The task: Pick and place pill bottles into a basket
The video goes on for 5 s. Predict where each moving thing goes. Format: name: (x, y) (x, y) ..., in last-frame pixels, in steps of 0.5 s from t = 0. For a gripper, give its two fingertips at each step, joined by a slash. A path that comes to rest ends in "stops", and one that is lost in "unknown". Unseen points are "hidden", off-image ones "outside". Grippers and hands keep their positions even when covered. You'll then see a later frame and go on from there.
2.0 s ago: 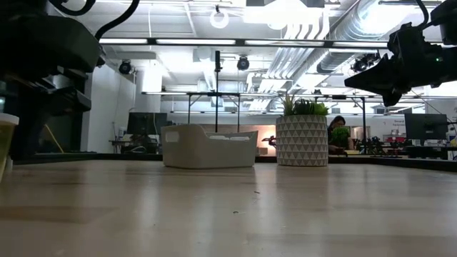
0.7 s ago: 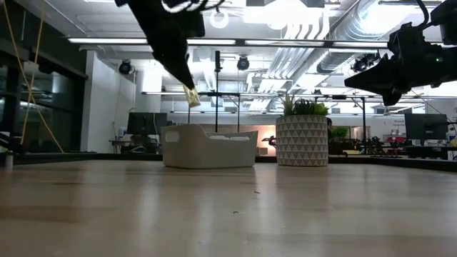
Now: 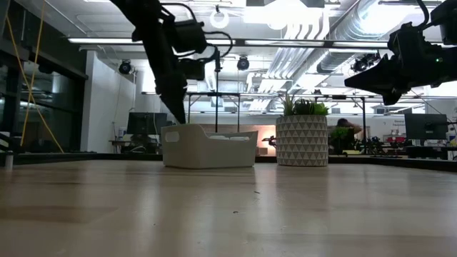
robot's left gripper: (183, 124)/(183, 124) (175, 141)/(174, 142) (179, 141)/(177, 142) (189, 105)/(189, 103) (135, 44)/(123, 30) (24, 34)/outside outside outside outside outside outside

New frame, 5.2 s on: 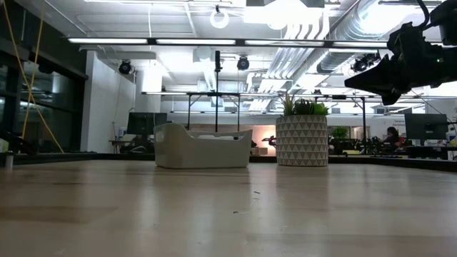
translucent white pill bottle: hidden hidden (176, 93) (178, 107) (180, 121) hidden hidden hidden hidden hidden hidden
robot's left gripper: outside outside (156, 89)/(155, 82) (178, 113)/(177, 110) (178, 118)/(175, 116) (177, 135)/(172, 134) (181, 145)/(175, 144) (184, 131)/(177, 128) (237, 36)/(240, 28) (151, 14)/(150, 10) (127, 37)/(126, 35)
robot's right gripper: (346, 85)/(346, 85) (346, 85)/(346, 85) (346, 85)/(346, 85) (346, 87)/(346, 87) (346, 87)/(346, 87) (346, 87)/(346, 87) (346, 87)/(346, 87) (346, 87)/(346, 87) (346, 87)/(346, 87) (348, 81)/(348, 81) (346, 62)/(346, 62)

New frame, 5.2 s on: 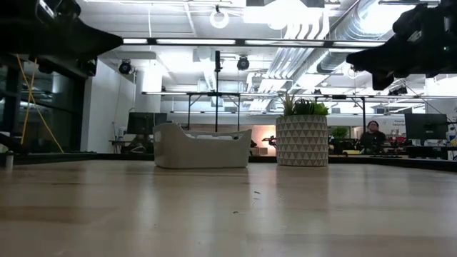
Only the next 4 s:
robot's left gripper: (122, 41)/(121, 39) (115, 50)/(114, 48) (114, 58)/(112, 55) (117, 69)/(106, 56) (117, 69)/(106, 56) (117, 69)/(106, 56) (116, 68)/(103, 54) stops
robot's right gripper: (347, 58)/(347, 58) (356, 59)/(356, 59) (357, 69)/(357, 69) (359, 77)/(358, 77) stops

